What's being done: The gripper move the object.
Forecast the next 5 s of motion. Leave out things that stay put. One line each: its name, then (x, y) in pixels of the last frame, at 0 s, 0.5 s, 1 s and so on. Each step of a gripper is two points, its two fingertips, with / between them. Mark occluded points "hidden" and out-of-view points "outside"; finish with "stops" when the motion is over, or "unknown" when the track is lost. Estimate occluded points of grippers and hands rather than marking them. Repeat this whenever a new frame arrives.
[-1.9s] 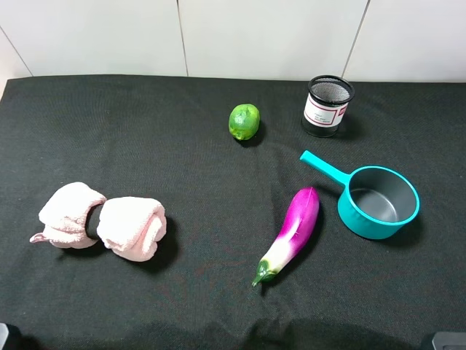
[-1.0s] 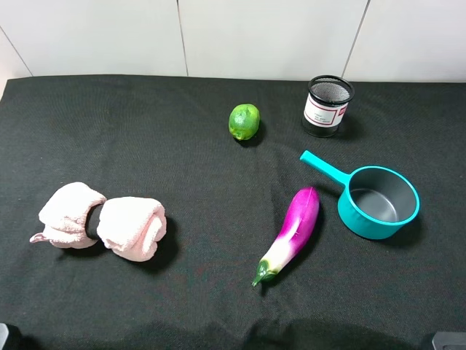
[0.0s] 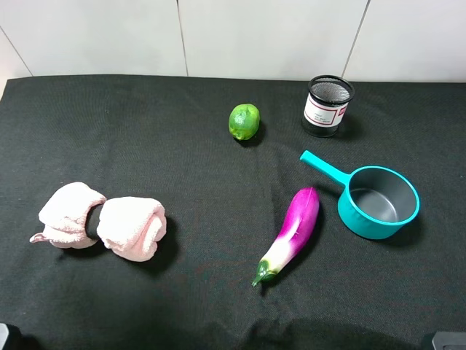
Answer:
black robot gripper: outside outside (35, 67)/(101, 79) (111, 55)/(166, 74) (174, 61)/(224, 83) (207, 89)/(253, 110) (216, 107)/(260, 127) (223, 121)/(263, 138) (227, 126)/(261, 141) (230, 127)/(258, 139) (228, 120)/(256, 132)

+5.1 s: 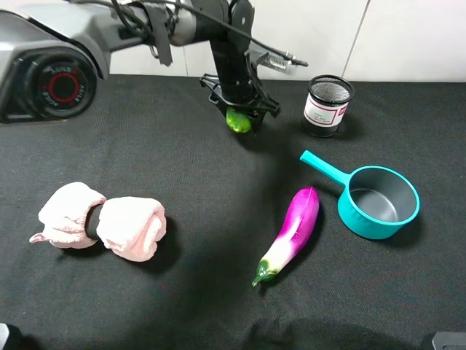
green lime: (240, 114) (230, 105) (221, 96) (199, 107) (174, 130) (159, 158) (151, 174) (144, 177) stops
black robot gripper: (227, 119)/(256, 131) (216, 111)/(245, 124) (206, 101)/(238, 115) (184, 113)/(217, 129) (159, 134)/(192, 150) (146, 161)/(177, 177) (137, 176)/(167, 192) (131, 179)/(160, 195) (129, 179)/(158, 195) (128, 179)/(157, 195) (125, 175)/(164, 193)

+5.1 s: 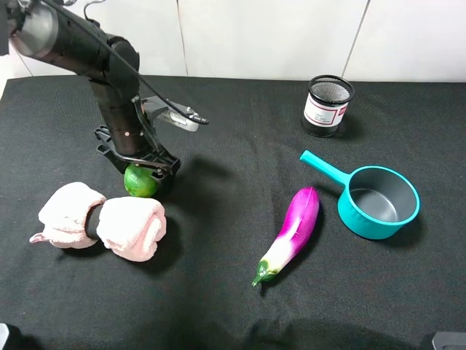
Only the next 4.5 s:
black robot gripper: (125, 174)/(166, 192) (124, 153)/(168, 173) (93, 103)/(148, 125) (45, 49)/(112, 72) (0, 27)/(76, 53) outside outside outside outside outside

